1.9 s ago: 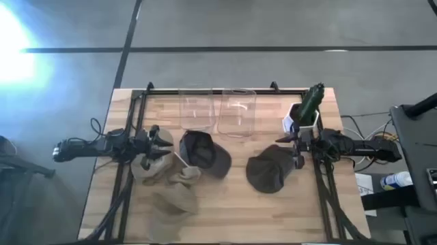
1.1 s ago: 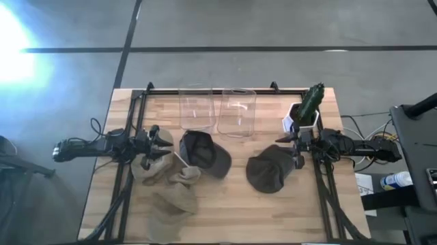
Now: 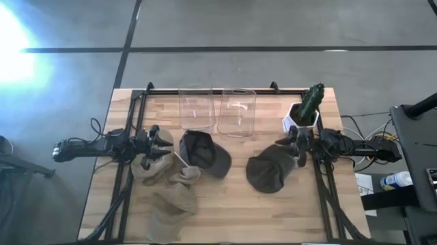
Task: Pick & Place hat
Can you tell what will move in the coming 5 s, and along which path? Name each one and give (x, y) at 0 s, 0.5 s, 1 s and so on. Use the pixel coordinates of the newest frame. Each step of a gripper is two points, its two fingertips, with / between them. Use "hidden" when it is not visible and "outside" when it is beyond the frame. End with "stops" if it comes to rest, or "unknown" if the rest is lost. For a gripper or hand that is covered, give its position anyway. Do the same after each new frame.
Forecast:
black baseball cap: (270, 169) (270, 169) (270, 169) (270, 169) (270, 169) (270, 169) (261, 168) (252, 143) (245, 109) (239, 116) (237, 118)
robot's right gripper: (276, 147)/(275, 143) (281, 139)/(278, 138) (269, 134)/(269, 131) (287, 155)/(290, 151) (292, 166)/(301, 166) (284, 170)/(292, 172) (281, 165)/(281, 166) (266, 131)/(266, 131) (255, 110)/(255, 110) (244, 116)/(244, 116) (233, 117)/(238, 112)

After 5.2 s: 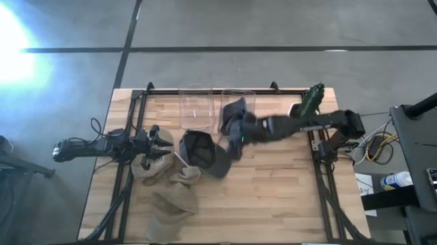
black baseball cap: (237, 118) (237, 118) (237, 118) (237, 118) (237, 118) (237, 118) (237, 118) hidden hidden hidden (225, 118)
dark grey baseball cap: (205, 154) (205, 154) (204, 155) (203, 156) (217, 98) (248, 92) (241, 111) (235, 113) (230, 114) stops
clear plastic bin: (237, 114) (237, 114) (237, 114) (237, 114) (237, 114) (237, 114) (235, 111) (229, 110) (224, 113) stops
robot's right gripper: (228, 143)/(231, 136) (213, 174)/(214, 166) (206, 177)/(208, 169) (216, 169)/(216, 169) (228, 123)/(228, 123) (252, 113)/(252, 113) (237, 126)/(237, 126) (232, 130)/(233, 127) (228, 129)/(230, 121) (219, 147)/(221, 139) (196, 118)/(200, 113)

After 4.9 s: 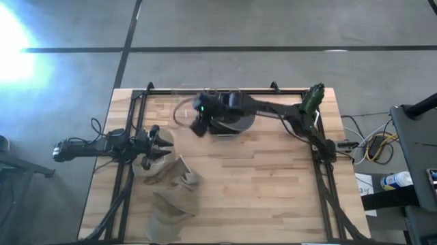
black baseball cap: (225, 118) (225, 118) (232, 118) (237, 118) stops
dark grey baseball cap: (231, 114) (231, 114) (239, 114) (245, 114) stops
crumpled tan baseball cap: (182, 174) (182, 174) (182, 174) (182, 174) (182, 174) (182, 174) (182, 174) (182, 174) (182, 174) (186, 171) (195, 149)
tan baseball cap: (171, 214) (171, 214) (171, 214) (171, 214) (171, 214) (171, 214) (171, 214) (171, 214) (171, 214) (173, 211) (183, 197)
clear plastic bin: (188, 108) (188, 108) (197, 109) (203, 110) stops
clear plastic bin: (224, 113) (224, 113) (232, 113) (238, 114) stops
robot's left gripper: (173, 146)/(171, 152) (173, 146)/(172, 152) (173, 146)/(172, 152) (173, 146)/(172, 152) (173, 146)/(172, 152) (170, 148)/(167, 149) (167, 154)/(163, 156) stops
robot's right gripper: (198, 120)/(202, 115) (196, 115)/(199, 111) (206, 118)/(207, 114) (207, 118)/(209, 114) (202, 144)/(203, 139) (188, 168)/(191, 164) (189, 167)/(192, 163) (185, 169)/(188, 166) (186, 173)/(190, 169) (189, 170)/(190, 169) (204, 151)/(204, 151)

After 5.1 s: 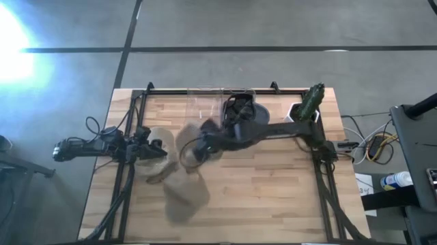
crumpled tan baseball cap: (197, 145) (205, 115) (201, 88) (200, 104) (199, 111) (198, 113) (198, 115) stops
tan baseball cap: (185, 195) (196, 171) stops
robot's left gripper: (167, 154)/(163, 156) (167, 154)/(163, 156) (167, 154)/(163, 156) (167, 154)/(163, 155) (167, 154)/(163, 155) (168, 152)/(164, 153) (168, 152)/(164, 153) (170, 148)/(167, 149) (173, 155)/(171, 155) (171, 184)/(170, 188) (173, 195)/(173, 200)
robot's right gripper: (205, 137)/(206, 137) (214, 103)/(214, 103) (214, 79)/(215, 79) (208, 94)/(208, 94) (208, 107)/(209, 106) (204, 105)/(205, 105) (204, 101)/(209, 99) (196, 117)/(203, 108) (207, 153)/(211, 144) (209, 168)/(212, 160) (206, 174)/(209, 165)

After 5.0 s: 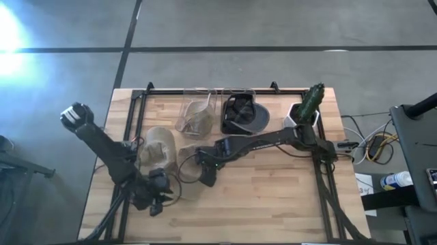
tan baseball cap: (196, 171) (197, 170) (203, 180) (204, 181) hidden hidden hidden hidden hidden (181, 195) (181, 195)
robot's left gripper: (173, 195)/(173, 200) (179, 191)/(179, 197) (204, 199)/(203, 205) (197, 182)/(197, 188) (189, 186)/(189, 192) (193, 195)/(194, 200) (189, 202)/(190, 207) stops
robot's right gripper: (206, 174)/(209, 165) (208, 184)/(213, 176) (220, 191)/(224, 182) (218, 217)/(222, 211) (210, 222)/(216, 218) (202, 216)/(209, 213) (203, 202)/(210, 200) (205, 202)/(213, 199) (212, 201)/(220, 197) (201, 200)/(208, 197) (208, 203)/(216, 199)

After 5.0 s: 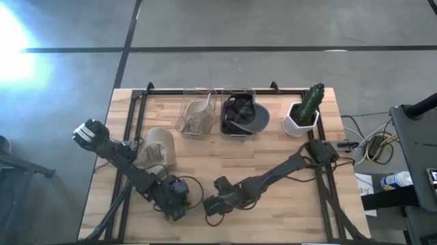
black baseball cap: (237, 118) (237, 118) (237, 118) (237, 118) (237, 118) (237, 118) (243, 118) (246, 118) stops
dark grey baseball cap: (245, 114) (245, 114) (245, 114) (245, 114) (245, 114) (245, 114) (250, 113) (254, 113) stops
crumpled tan baseball cap: (196, 116) (196, 116) (196, 116) (196, 116) (196, 116) (196, 116) (204, 116) stops
tan baseball cap: (181, 195) (182, 195) (185, 194) (196, 161) (201, 112) (193, 101) (199, 113) (200, 116) stops
robot's left gripper: (188, 199)/(189, 204) (191, 202)/(192, 207) (194, 201)/(195, 206) (187, 196)/(187, 200) (180, 185)/(179, 190) (181, 182)/(182, 186) (180, 184)/(181, 188) (180, 183)/(182, 186) (177, 178)/(178, 182) (160, 177)/(162, 181) (166, 164)/(169, 169)
robot's right gripper: (208, 203)/(216, 199) (201, 201)/(208, 197) (199, 203)/(203, 200) (202, 181)/(203, 180) (211, 109)/(211, 109) (201, 110)/(201, 110) (210, 124)/(210, 124) (207, 133)/(210, 125) (204, 137)/(206, 127) (225, 147)/(229, 138) (218, 166)/(222, 157)

